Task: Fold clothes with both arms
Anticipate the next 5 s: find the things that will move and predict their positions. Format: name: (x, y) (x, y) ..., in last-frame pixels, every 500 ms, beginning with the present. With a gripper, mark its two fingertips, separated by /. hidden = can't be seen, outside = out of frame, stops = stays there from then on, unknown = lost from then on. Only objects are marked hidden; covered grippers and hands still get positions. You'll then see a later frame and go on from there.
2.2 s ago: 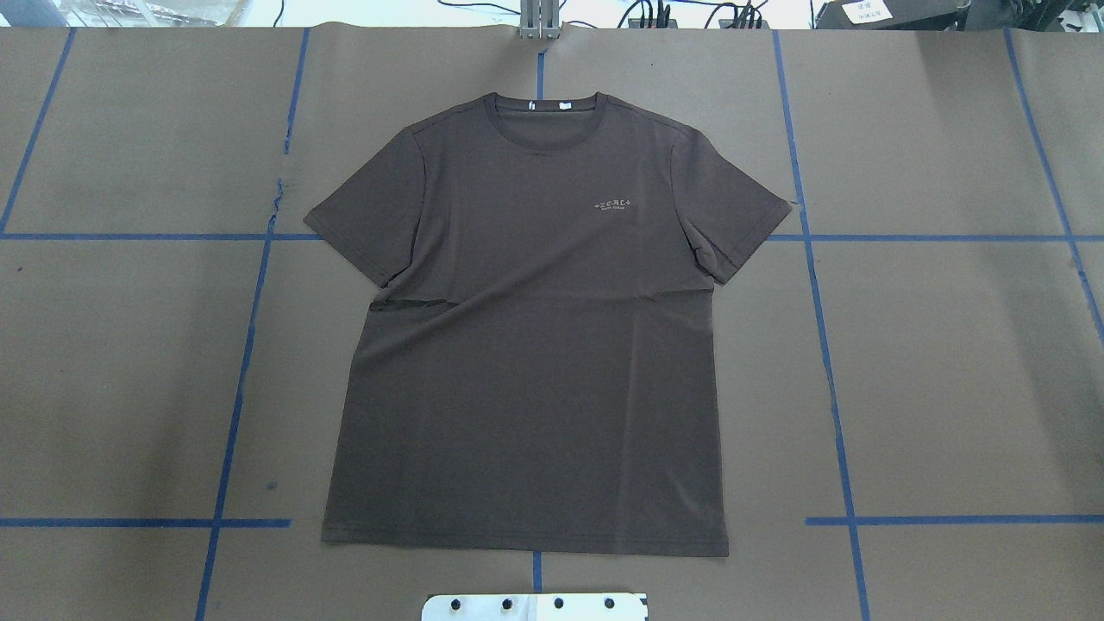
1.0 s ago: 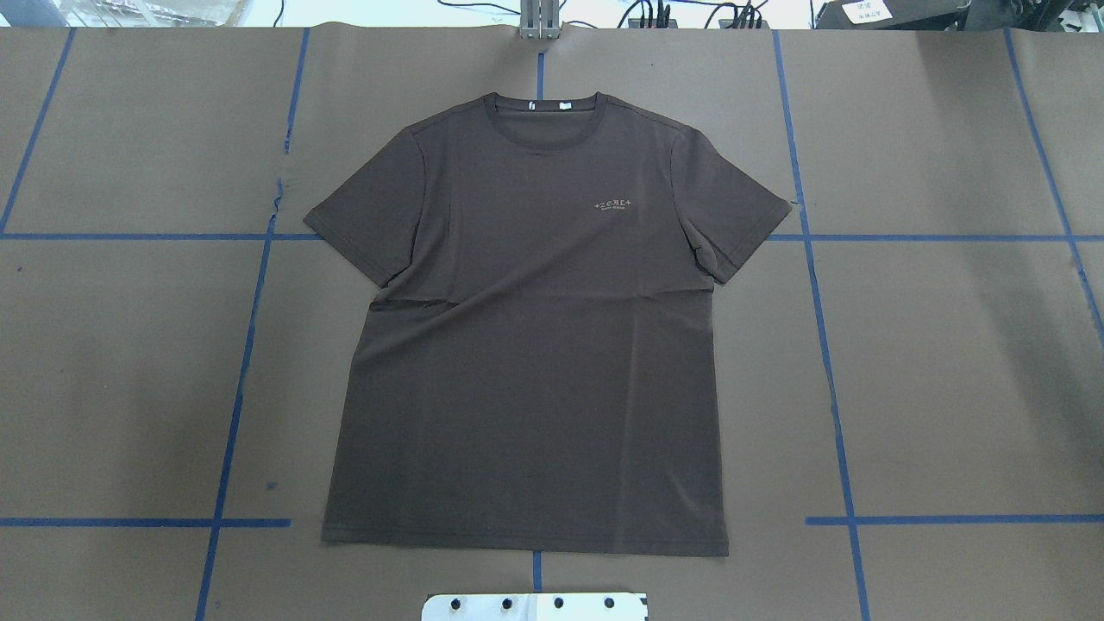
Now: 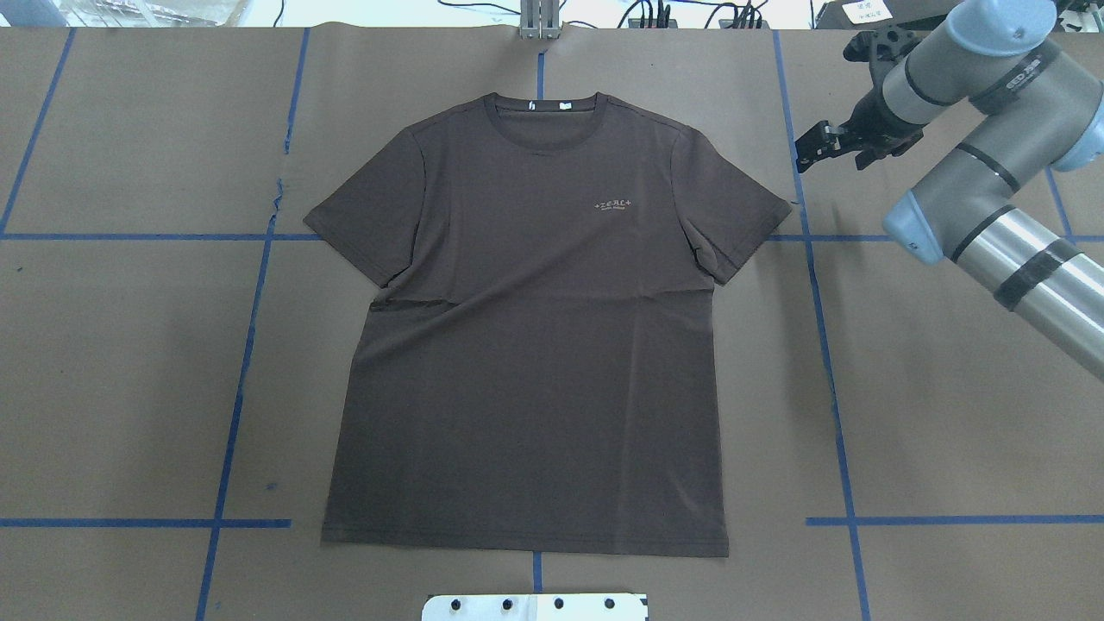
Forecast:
robot's left gripper: outside outside outside outside outside outside outside outside outside (124, 122)/(188, 127) (253, 188)/(313, 181)
robot's right gripper: (797, 169)/(852, 166) (746, 191)/(800, 191) (748, 199)/(803, 200) (755, 203)/(792, 203) (760, 202)/(768, 202) (742, 190)/(743, 190) (667, 151)/(668, 151) (596, 162)/(598, 162) (587, 158)/(620, 157) (651, 152)/(713, 156) (728, 164)/(791, 163)

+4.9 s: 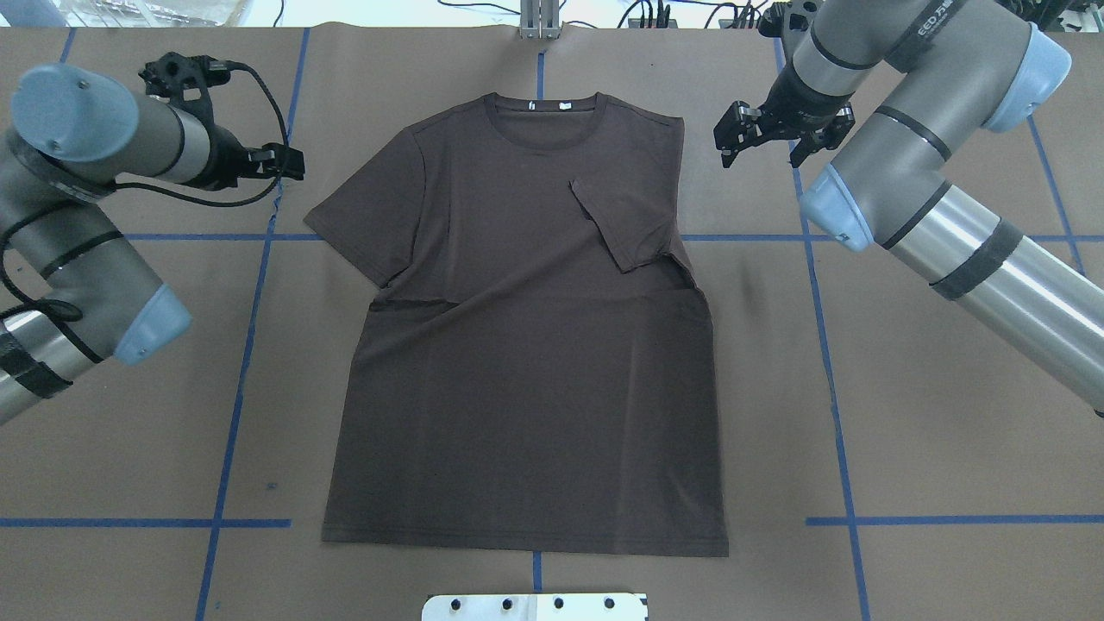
robot's left gripper: (238, 179)/(299, 173) (278, 202)/(336, 195) (284, 209)/(338, 203) (292, 213)/(343, 208) (301, 213)/(336, 210) (313, 213)/(329, 211) (320, 211)/(321, 211) (299, 188)/(300, 188) (310, 174)/(311, 174) (431, 202)/(432, 202) (501, 220)/(502, 219)

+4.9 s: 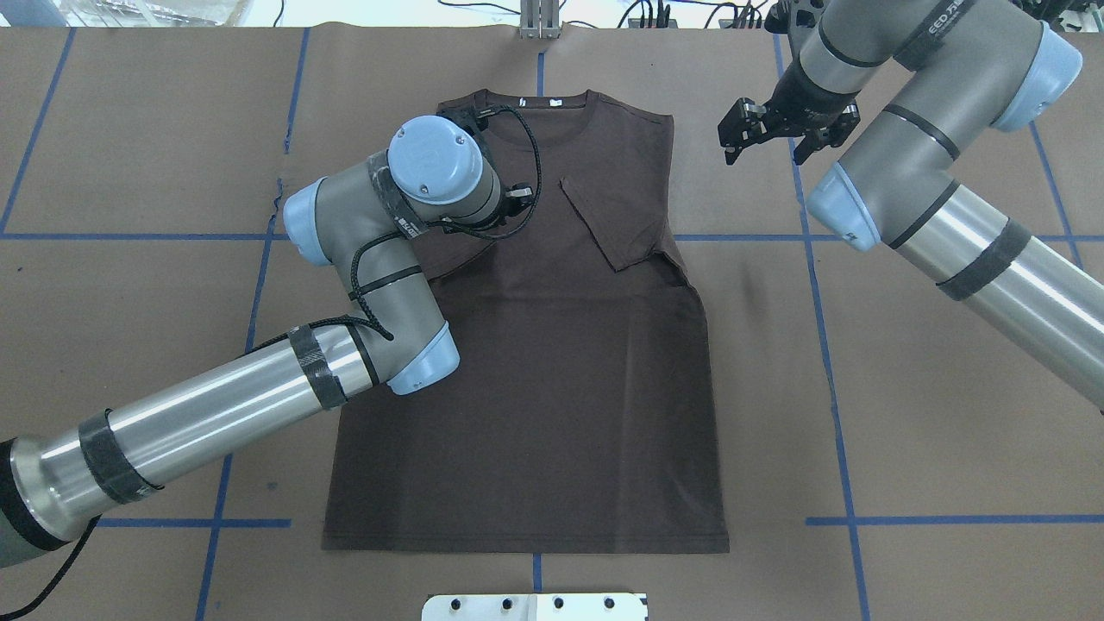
robot's left gripper: (498, 219)/(499, 219) (490, 221)/(517, 212) (430, 242)/(493, 236) (359, 262)/(427, 265) (347, 265)/(415, 269) (347, 264)/(417, 268) (348, 264)/(417, 268) (347, 264)/(416, 268) (346, 263)/(415, 266) (319, 283)/(388, 279) (295, 395)/(362, 376)
robot's right gripper: (728, 161)/(791, 160) (728, 161)/(791, 161) (717, 218)/(779, 225) (698, 385)/(763, 398) (681, 506)/(748, 521) (688, 524)/(749, 538) (692, 527)/(742, 539) (698, 531)/(744, 542) (717, 538)/(719, 538) stops

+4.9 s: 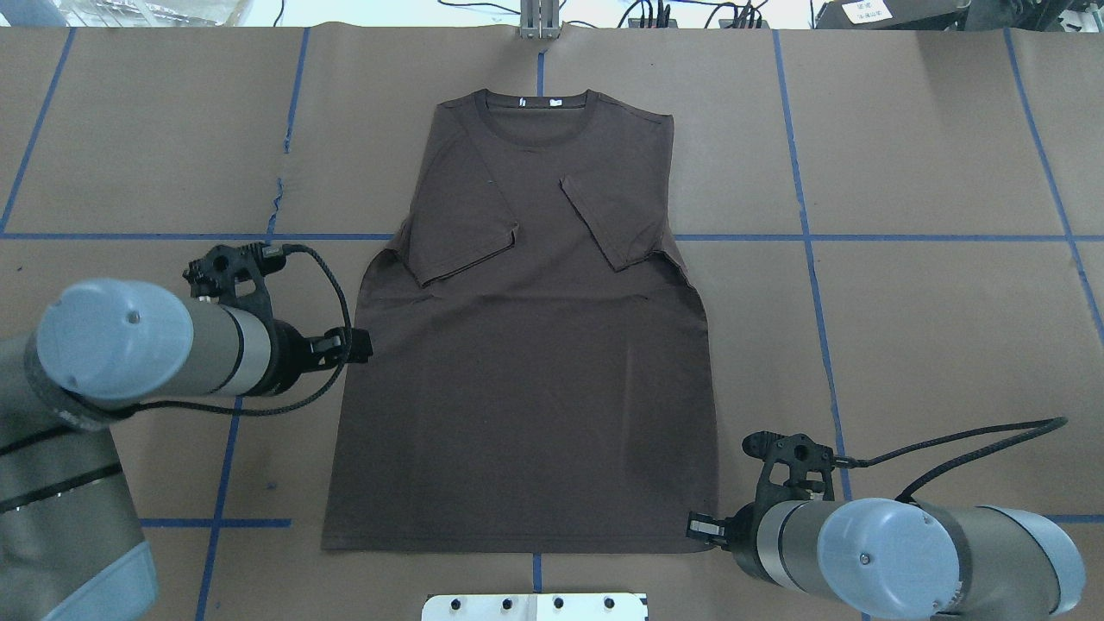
robot's left gripper: (294, 368)/(362, 350) (310, 495)/(373, 471) (310, 543)/(372, 518) (301, 545)/(360, 521) (302, 546)/(359, 523) (312, 543)/(351, 527) (317, 542)/(350, 529) (321, 540)/(346, 530) (334, 535)/(335, 535) (320, 541)/(348, 529) (298, 551)/(365, 520)
robot's right gripper: (712, 533)/(714, 534) (707, 531)/(709, 531) (705, 529)/(707, 530) (704, 528)/(706, 528) (704, 525)/(706, 526) (707, 517)/(708, 518) (708, 512)/(710, 512) stops

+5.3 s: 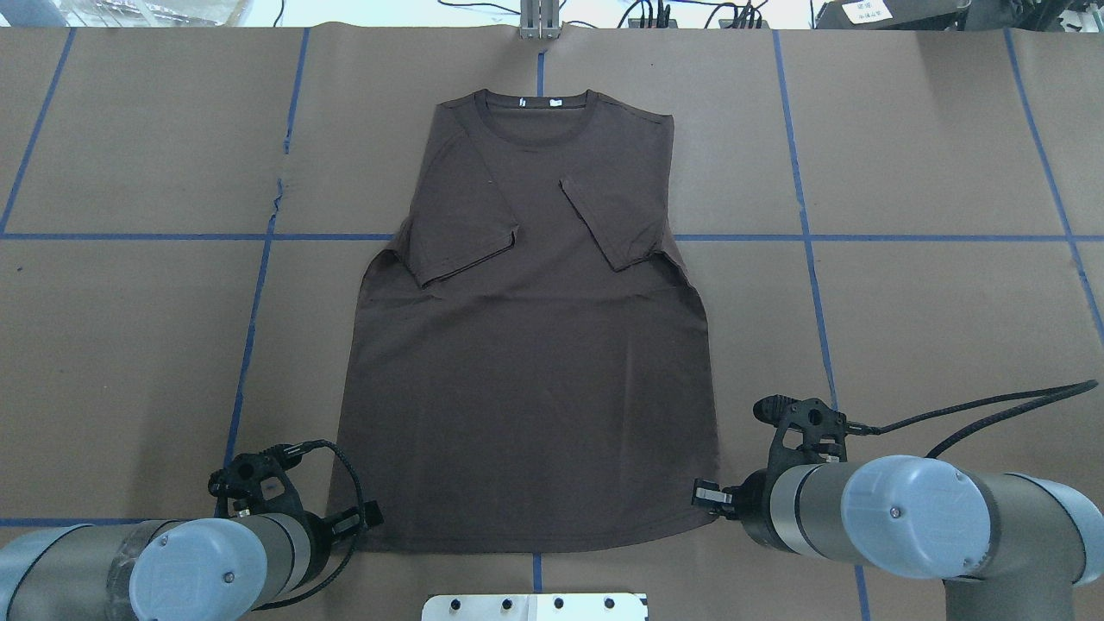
dark brown T-shirt: (533, 336) (533, 336) (533, 336) (533, 336) (533, 337) (540, 343) (543, 350) (546, 357) (542, 319) (542, 293) (539, 281)
robot's left gripper: (298, 551)/(365, 520) (298, 552)/(365, 520) (307, 551)/(366, 523) (336, 538)/(346, 533) (346, 535)/(347, 535) (347, 542)/(348, 542) (339, 592)/(341, 591) (349, 551)/(350, 550) (346, 398)/(347, 398) (348, 308)/(348, 308) (348, 223)/(348, 223)
robot's right gripper: (713, 505)/(715, 505) (713, 504)/(715, 504) (713, 504)/(715, 505) (713, 504)/(715, 505) (714, 504)/(716, 504) (738, 520)/(740, 521) (773, 572)/(775, 572) (762, 505)/(764, 505) (726, 352)/(727, 352) (734, 266)/(735, 267) (721, 215)/(723, 216)

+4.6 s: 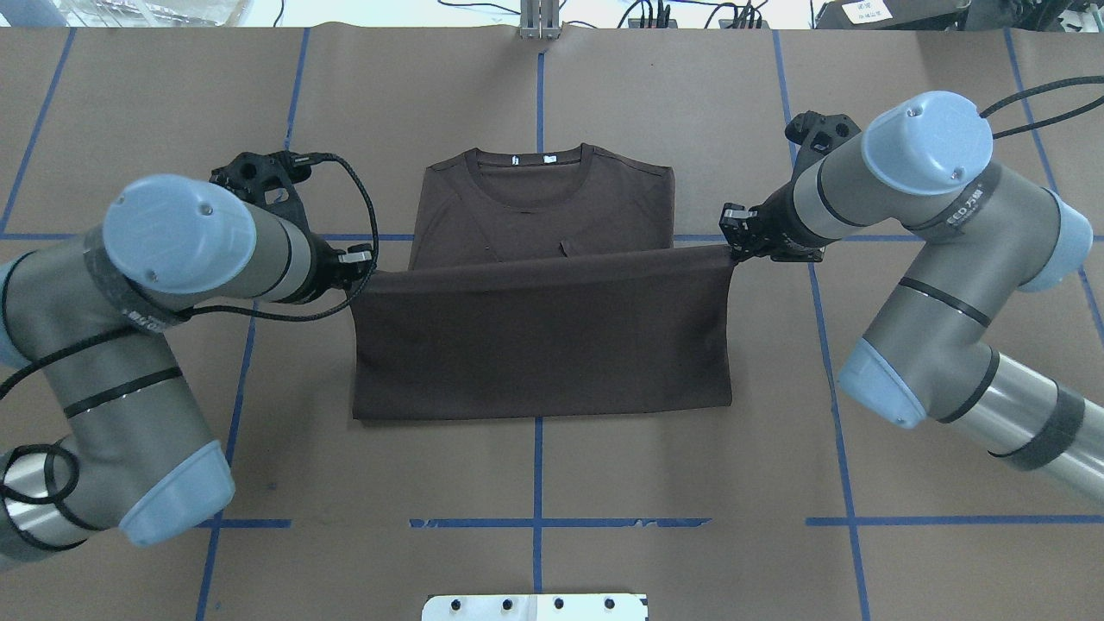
dark brown T-shirt: (542, 288) (539, 279) (537, 272) (536, 269) (536, 271) (536, 271) (536, 271) (536, 271) (536, 271) (573, 309) (629, 385)
robot's left gripper: (344, 281)/(345, 280) (350, 214)/(351, 213) (359, 199)/(360, 199) (363, 196)/(363, 195) (370, 190)/(372, 190) (344, 173)/(398, 158) (351, 174)/(411, 157) (352, 173)/(413, 155) (349, 174)/(410, 156) (350, 173)/(411, 155) (356, 169)/(418, 151)
robot's right gripper: (734, 254)/(736, 254) (714, 205)/(715, 206) (710, 190)/(712, 191) (700, 174)/(702, 174) (692, 168)/(695, 169) (666, 170)/(708, 188) (689, 288)/(749, 306) (689, 340)/(742, 353) (704, 351)/(711, 352) (735, 397)/(736, 398) (791, 574)/(792, 574)

